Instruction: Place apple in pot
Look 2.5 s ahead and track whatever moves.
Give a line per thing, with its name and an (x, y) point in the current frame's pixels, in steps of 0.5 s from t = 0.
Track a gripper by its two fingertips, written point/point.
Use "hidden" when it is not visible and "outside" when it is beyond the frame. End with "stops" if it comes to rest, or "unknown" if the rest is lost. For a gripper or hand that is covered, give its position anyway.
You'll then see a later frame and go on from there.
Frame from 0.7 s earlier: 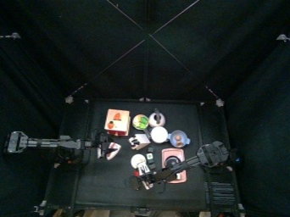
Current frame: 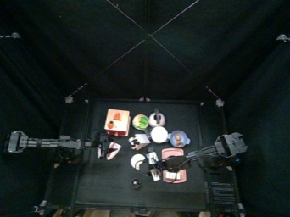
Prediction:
robot's right gripper: (145, 174)/(143, 163) (150, 152)/(151, 143) (155, 140)/(158, 132) stops

